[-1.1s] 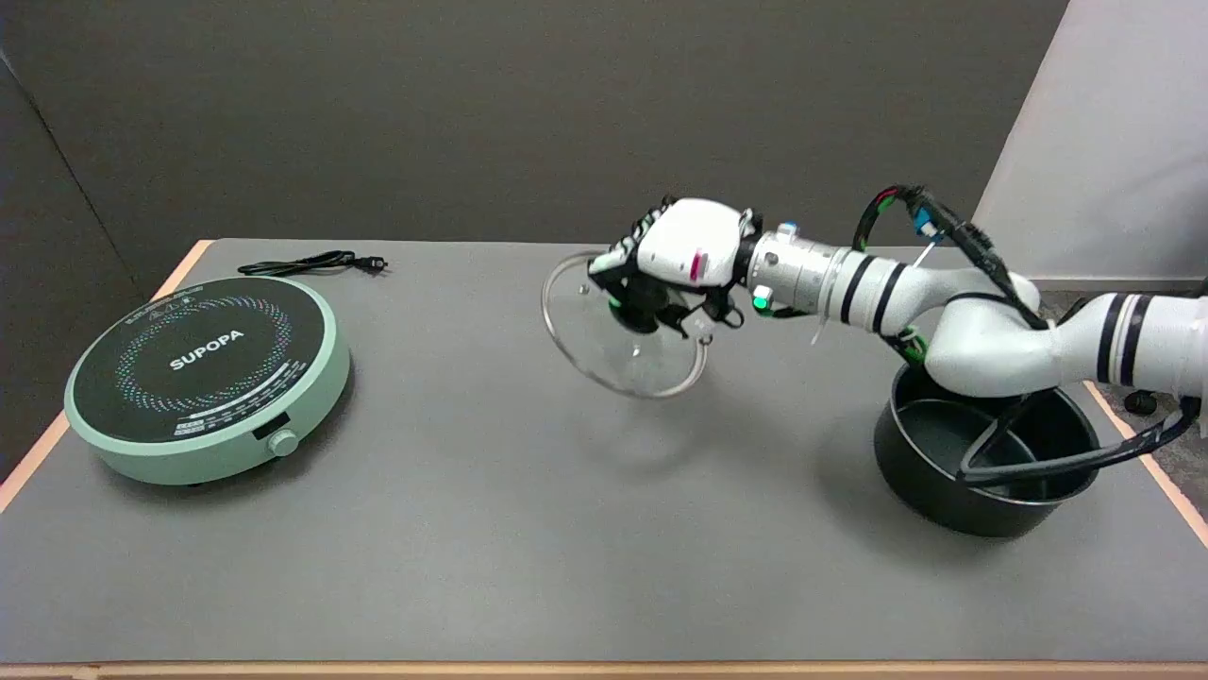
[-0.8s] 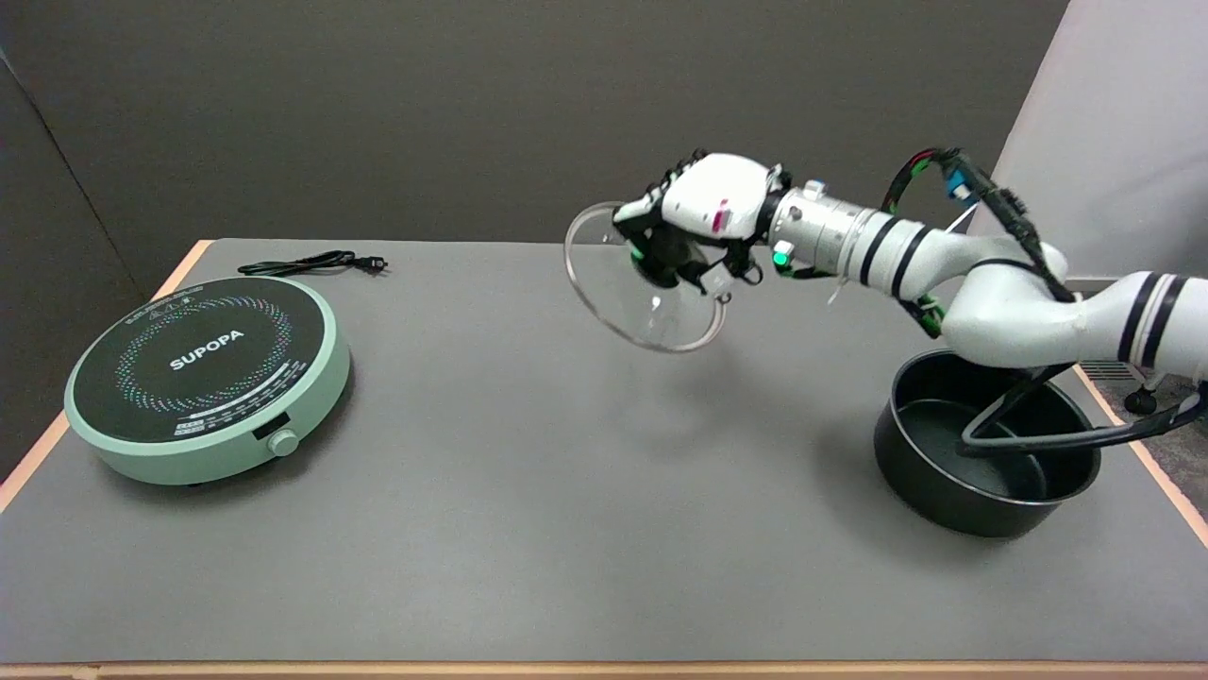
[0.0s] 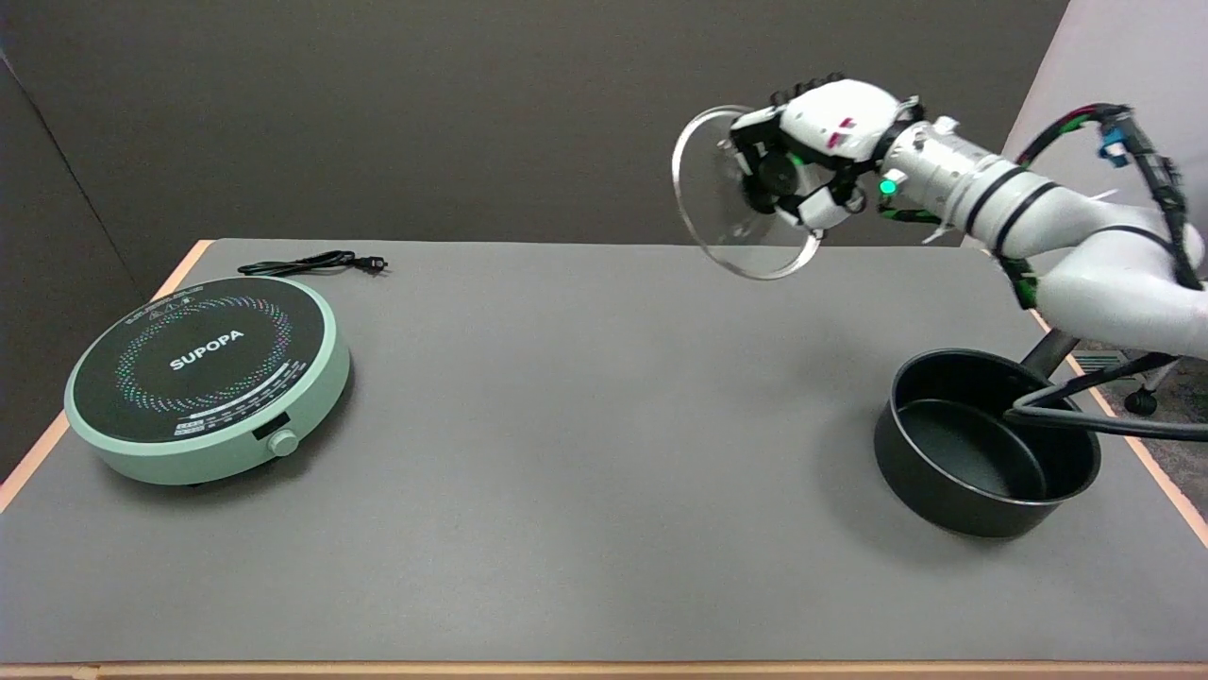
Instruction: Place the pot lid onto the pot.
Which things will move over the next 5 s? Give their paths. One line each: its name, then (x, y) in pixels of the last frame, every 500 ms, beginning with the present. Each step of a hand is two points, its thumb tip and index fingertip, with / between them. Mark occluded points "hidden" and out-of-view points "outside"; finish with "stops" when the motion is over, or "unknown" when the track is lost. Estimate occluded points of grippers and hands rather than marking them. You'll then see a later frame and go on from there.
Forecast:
glass pot lid: (749, 193) (825, 174) (866, 168) (916, 194) (966, 220) (1015, 246) (1004, 309) (1016, 356) (1011, 380) (1000, 399) (991, 429)
five-fingered robot hand: (781, 202)/(748, 174) (855, 191)/(825, 159) (897, 189)/(866, 151) (944, 215)/(917, 175) (992, 241)/(968, 199) (1040, 266)/(1019, 223) (1027, 325)/(1007, 284) (1040, 371)/(1013, 333) (1035, 393)/(1006, 356) (1025, 410)/(995, 374) (1017, 436)/(985, 402)

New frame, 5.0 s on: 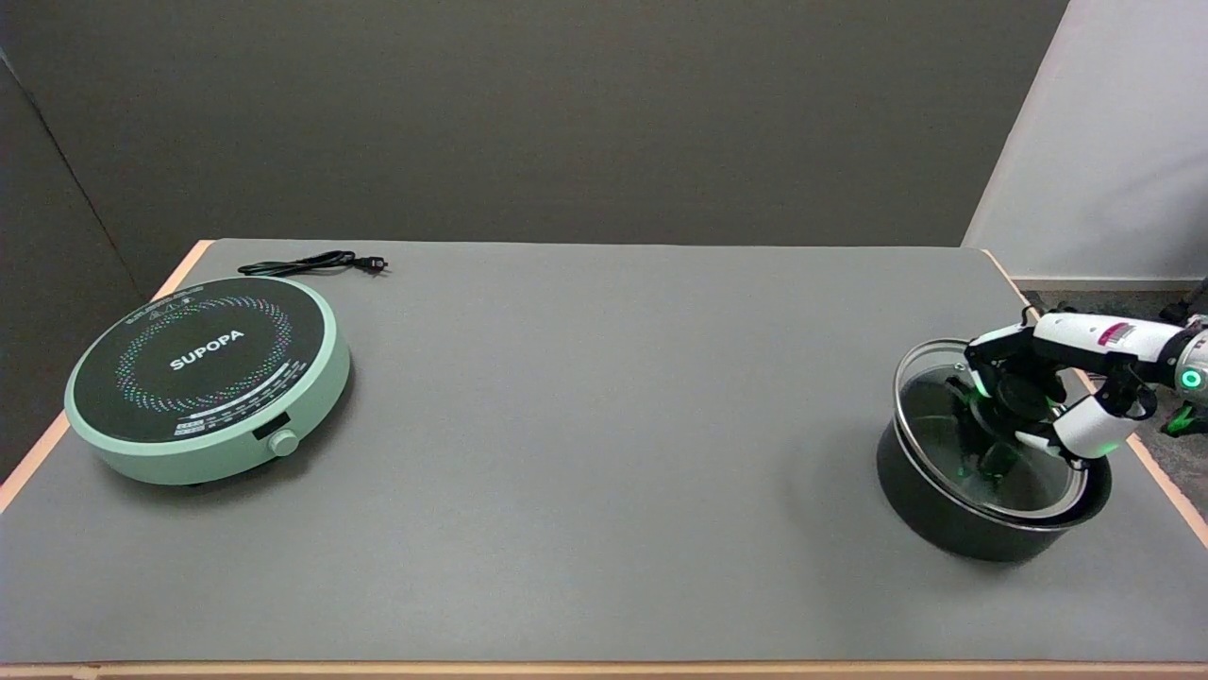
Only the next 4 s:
glass pot lid: (991, 429) (983, 428) (968, 412) (971, 409) (978, 423) (998, 437) (1034, 442) (1032, 443) (1004, 439)
black saucepan: (993, 459) (995, 461) (995, 461) (995, 461) (995, 461) (1000, 460) (1020, 457) (1020, 456) (994, 452)
five-fingered robot hand: (1017, 436)/(985, 402) (1009, 435)/(975, 400) (995, 416)/(957, 387) (999, 412)/(962, 384) (1006, 427)/(967, 397) (1024, 438)/(985, 407) (1061, 437)/(1018, 410) (1062, 430)/(1022, 392) (995, 418)/(979, 338)

